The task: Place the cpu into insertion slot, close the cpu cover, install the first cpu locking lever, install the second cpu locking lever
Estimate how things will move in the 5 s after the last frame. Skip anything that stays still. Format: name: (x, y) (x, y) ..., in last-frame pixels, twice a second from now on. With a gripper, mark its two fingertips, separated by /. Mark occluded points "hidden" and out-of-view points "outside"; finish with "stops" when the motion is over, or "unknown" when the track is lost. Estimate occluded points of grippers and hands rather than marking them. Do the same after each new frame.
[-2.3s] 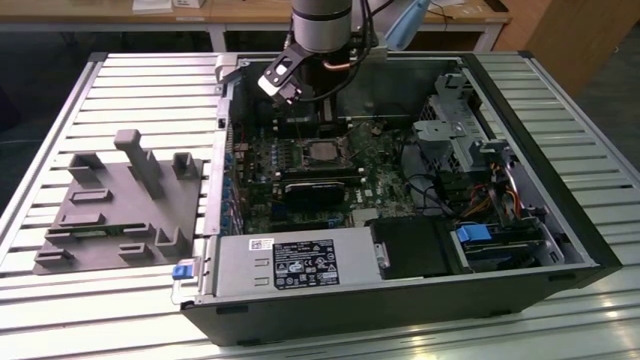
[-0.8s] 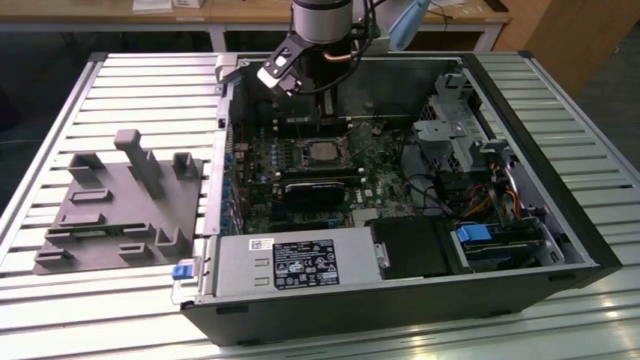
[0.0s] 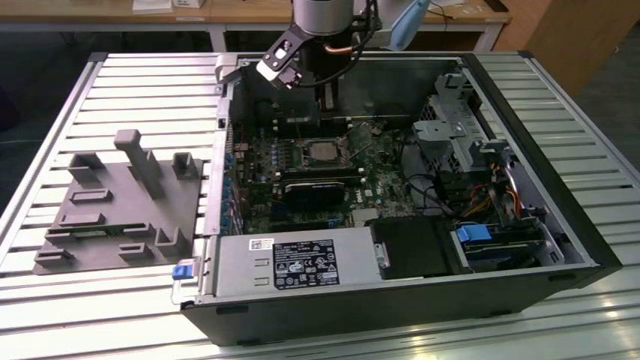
gripper: (328, 127)/(328, 127) (329, 127)/(329, 127) (334, 126)/(334, 126) (341, 126)/(341, 126) (348, 126)/(348, 126) (356, 126)/(356, 126) (364, 125)/(364, 125) (371, 125)/(371, 125) (378, 125)/(378, 125) (382, 125)/(382, 125) (383, 127)/(383, 127)

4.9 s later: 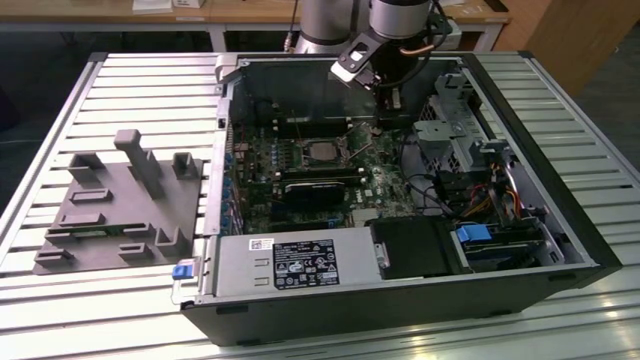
metal cpu locking lever: (358, 153) (358, 153) (358, 153) (358, 153) (358, 152) (355, 151) (354, 150) (352, 150) (350, 149) stops
gripper: (383, 127)/(383, 127) (383, 130)/(383, 130) (382, 133)/(382, 133) (382, 134)/(382, 134) (381, 134)/(381, 134) (374, 135)/(374, 135) (370, 135)/(369, 135) (368, 135)/(368, 135) (362, 136)/(362, 136) (357, 136)/(357, 136) (352, 136)/(352, 136)

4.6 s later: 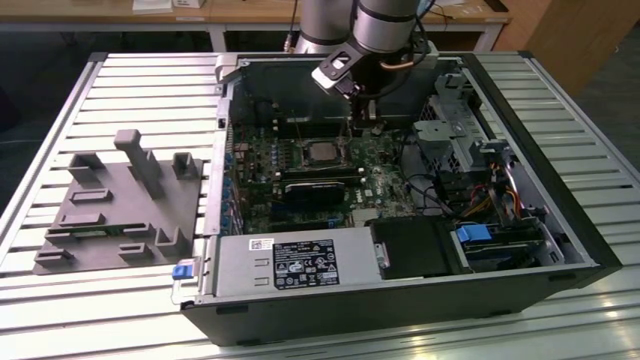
metal cpu locking lever: (346, 148) (344, 148) (342, 147) (341, 147) (338, 148) (336, 149) (335, 149) stops
gripper: (356, 136)/(356, 136) (351, 136)/(351, 136) (349, 136)/(349, 136) (348, 137)/(348, 136) (344, 137)/(344, 137) (336, 138)/(336, 138) (333, 139)/(333, 139) (332, 141)/(332, 141) (326, 144)/(326, 144) stops

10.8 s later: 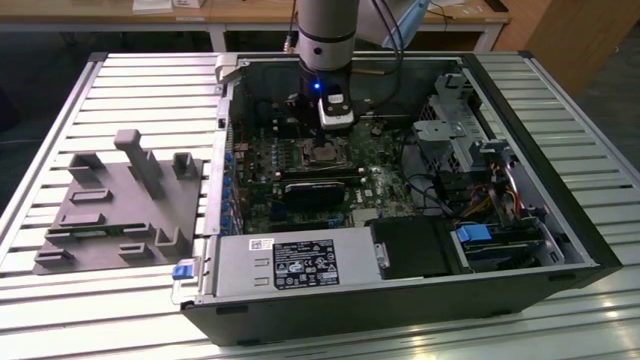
gripper: (323, 144)/(323, 144) (322, 144)/(322, 144) (322, 144)/(322, 144) (322, 144)/(321, 144) (321, 145)/(321, 145) (321, 146)/(321, 146) (322, 149)/(322, 149) (320, 149)/(320, 149) (316, 149)/(316, 149) stops

